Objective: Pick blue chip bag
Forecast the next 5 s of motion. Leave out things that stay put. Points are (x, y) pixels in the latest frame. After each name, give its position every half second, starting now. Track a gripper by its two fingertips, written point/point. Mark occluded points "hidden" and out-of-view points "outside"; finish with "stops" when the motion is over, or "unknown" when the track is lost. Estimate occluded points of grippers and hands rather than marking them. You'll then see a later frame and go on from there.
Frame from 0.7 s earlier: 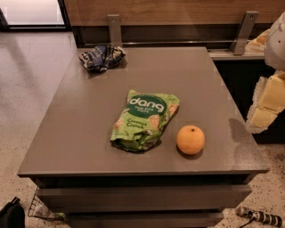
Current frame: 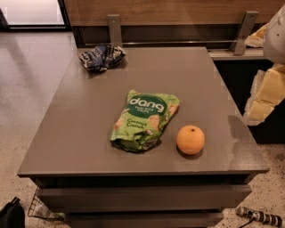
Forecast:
robot gripper: (250, 122)/(245, 42) (213, 79)/(225, 11) (186, 62)/(202, 2) (164, 57)/(176, 5) (142, 53)/(151, 7) (121, 55)/(127, 8) (110, 61)/(117, 14) (103, 68)/(112, 23) (97, 76)/(108, 32) (96, 69)/(104, 47) (97, 65)/(102, 52)

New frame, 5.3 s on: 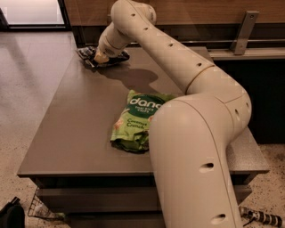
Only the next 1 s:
blue chip bag: (102, 57) (102, 52) (102, 48)
robot gripper: (98, 62)/(101, 55) (98, 57)/(102, 50) (99, 52)/(102, 45)

